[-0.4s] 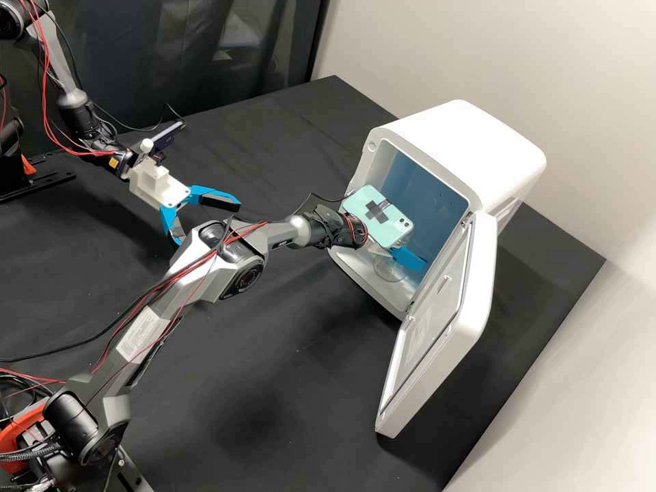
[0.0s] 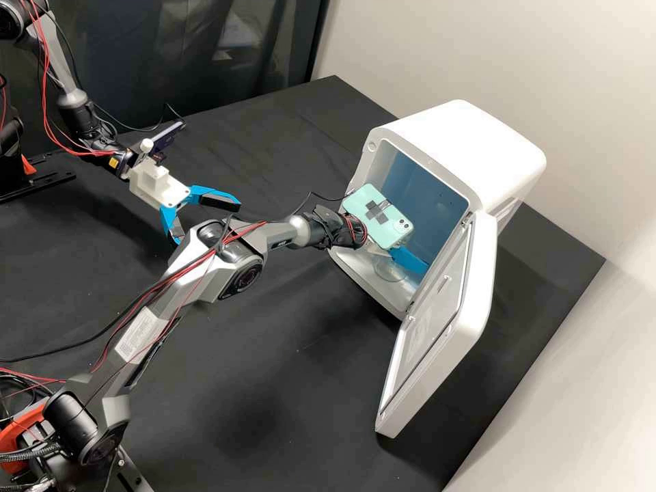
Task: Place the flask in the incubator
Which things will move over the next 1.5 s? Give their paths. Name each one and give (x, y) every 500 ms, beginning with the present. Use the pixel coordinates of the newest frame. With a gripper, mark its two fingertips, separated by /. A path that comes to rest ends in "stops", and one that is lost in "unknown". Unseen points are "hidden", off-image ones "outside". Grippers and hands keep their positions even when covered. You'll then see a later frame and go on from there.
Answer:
right gripper: (433, 273)/(391, 218) (429, 275)/(386, 218) (419, 274)/(377, 217) (413, 275)/(369, 218)

